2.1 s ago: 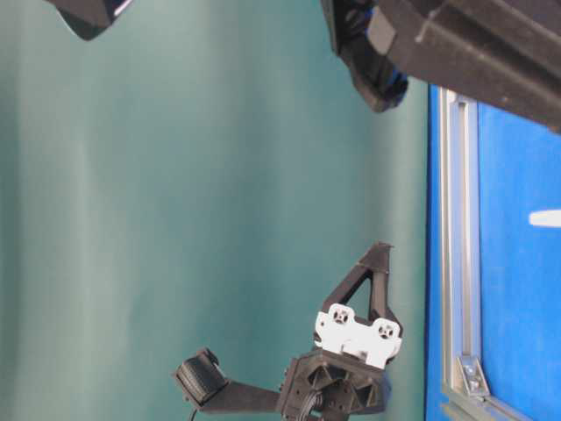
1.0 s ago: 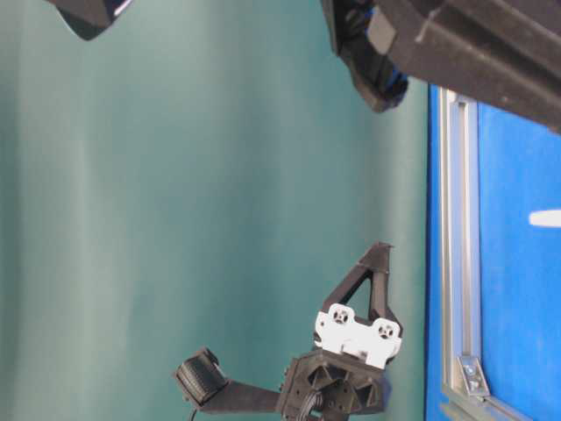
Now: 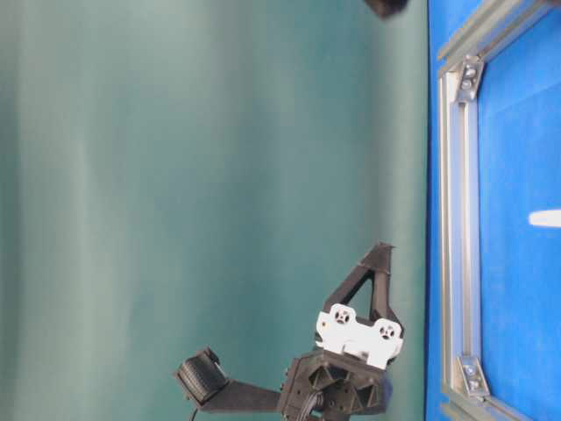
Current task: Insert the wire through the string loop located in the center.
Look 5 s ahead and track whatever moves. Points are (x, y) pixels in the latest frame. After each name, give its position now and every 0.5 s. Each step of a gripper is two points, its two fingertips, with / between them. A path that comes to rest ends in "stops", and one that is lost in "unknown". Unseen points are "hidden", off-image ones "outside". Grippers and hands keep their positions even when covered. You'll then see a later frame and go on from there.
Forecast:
black USB wire: hidden hidden hidden (543, 158) (543, 158) (544, 158) (544, 158) (548, 157) (553, 170) (559, 229) (559, 290)
right gripper: outside outside outside (529, 88)/(541, 81) (529, 88)/(541, 81) (529, 88)/(541, 81) (530, 88)/(542, 81) (534, 87)/(546, 80) (546, 107)/(553, 100) (559, 165)/(559, 158) (559, 214)/(559, 206)

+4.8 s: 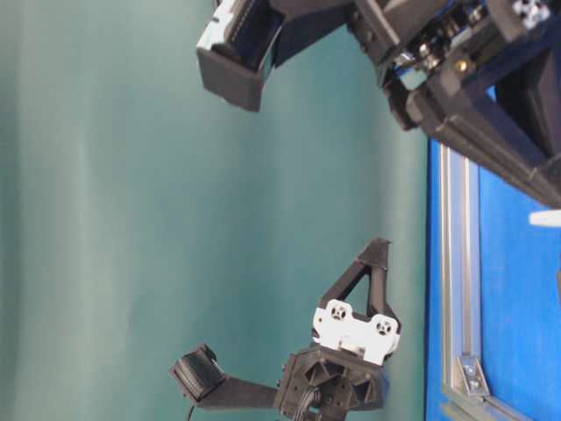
black USB wire: (559, 286) (558, 295) (558, 303) (558, 303) (558, 303) (558, 290) (559, 274) stops
left gripper: (385, 240)/(378, 239) (387, 238)/(380, 237) (405, 243)/(397, 241) (468, 269)/(457, 264) (511, 286)/(489, 277) (540, 292)/(520, 276) (559, 296)/(559, 279) stops
right gripper: (559, 209)/(559, 201) (559, 222)/(559, 214) (557, 232)/(559, 224) stops

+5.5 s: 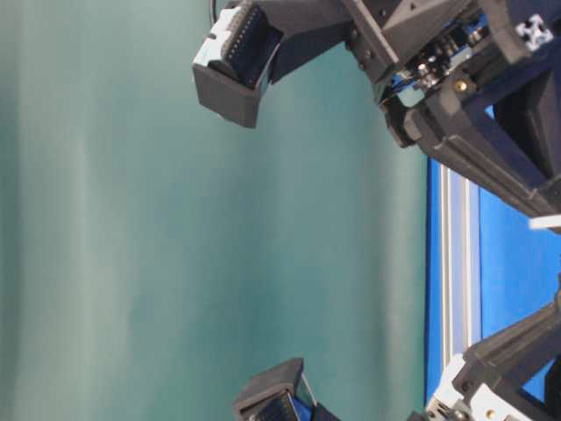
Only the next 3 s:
black USB wire: (559, 282) (559, 282) (559, 284) (522, 285) (557, 402) (558, 409) hidden
right gripper: (559, 231)/(559, 223) (557, 225)/(559, 216) (552, 212)/(559, 178) (531, 184)/(559, 146) (529, 181)/(559, 142) (525, 182)/(559, 143) (507, 180)/(559, 149)

